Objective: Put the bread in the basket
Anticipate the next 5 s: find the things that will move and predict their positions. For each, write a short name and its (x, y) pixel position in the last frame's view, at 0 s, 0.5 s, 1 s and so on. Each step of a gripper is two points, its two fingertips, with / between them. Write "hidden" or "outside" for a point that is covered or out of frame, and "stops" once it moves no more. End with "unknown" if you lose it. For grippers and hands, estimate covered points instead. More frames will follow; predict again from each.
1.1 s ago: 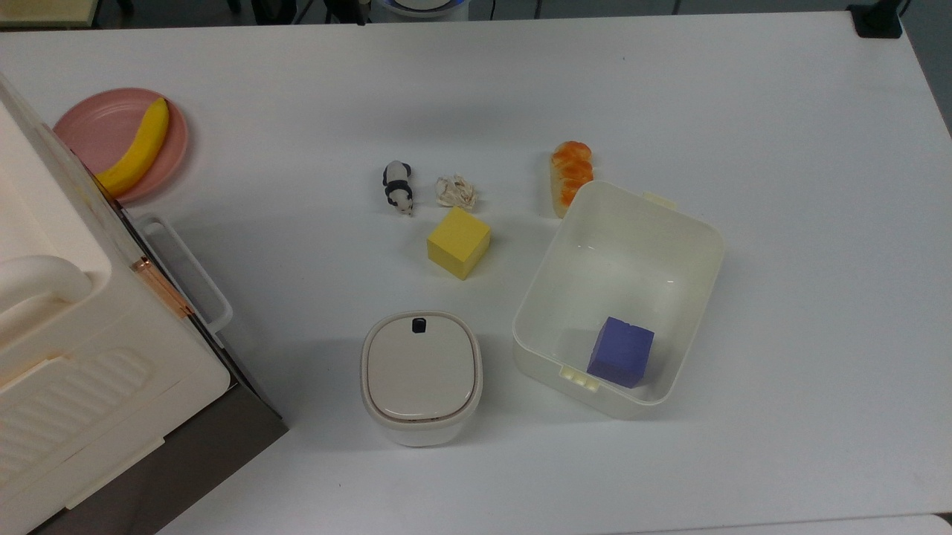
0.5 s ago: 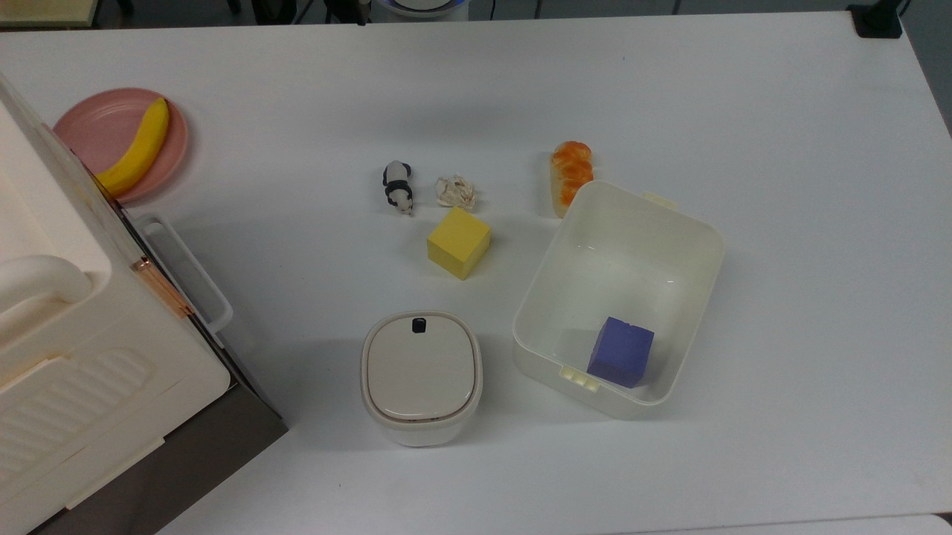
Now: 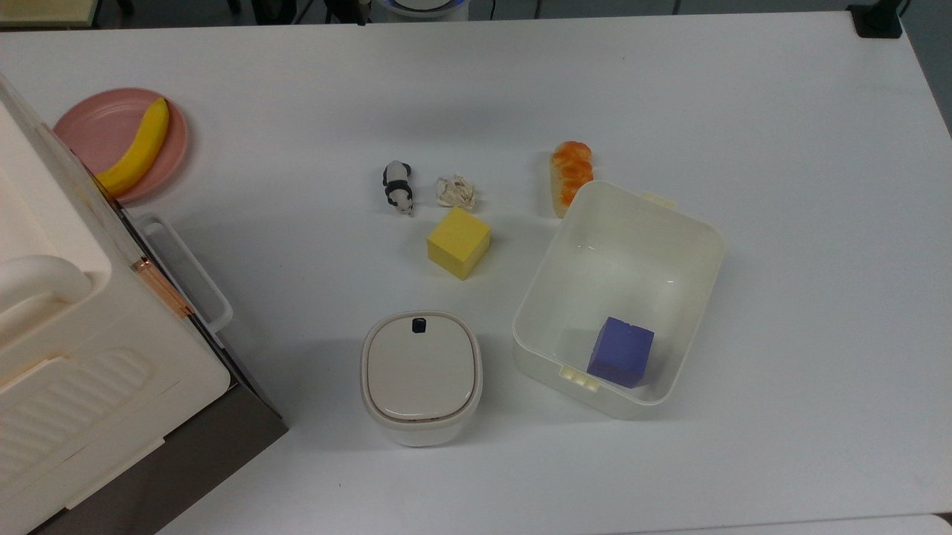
orange-topped bread loaf: (571, 180) (571, 180) (571, 180) (571, 180) (571, 180) (571, 180) (571, 180) (571, 180) (571, 180) (564, 184) (546, 180)
gripper: (278, 11)/(359, 19) (289, 18)/(369, 25) (359, 60)/(436, 50) (412, 103)/(483, 97) (467, 108)/(533, 98) (502, 146)/(564, 145) (517, 162)/(579, 162) (544, 162)/(604, 161) (542, 172)/(600, 172) (545, 186)/(574, 186) (543, 184)/(552, 184)

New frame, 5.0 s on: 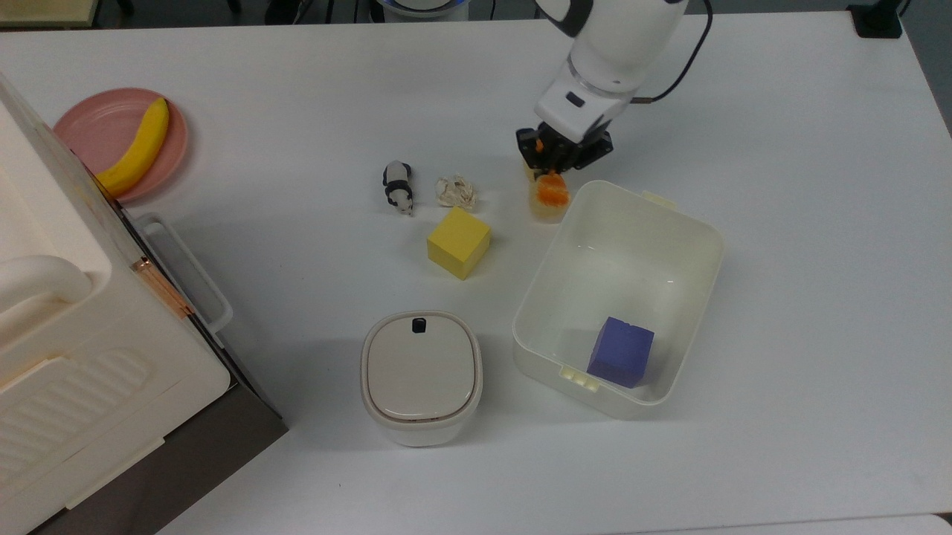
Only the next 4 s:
orange-topped bread loaf: (546, 180) (502, 143) (548, 176) (604, 207) (611, 244) (603, 272) (614, 281) stops
gripper: (541, 182)/(550, 182) (493, 141)/(501, 143) (543, 178)/(552, 179) (608, 216)/(618, 216) (608, 222)/(644, 222) (588, 215)/(666, 214) (542, 154)/(621, 159) (382, 66)/(465, 85) (299, 30)/(382, 46)

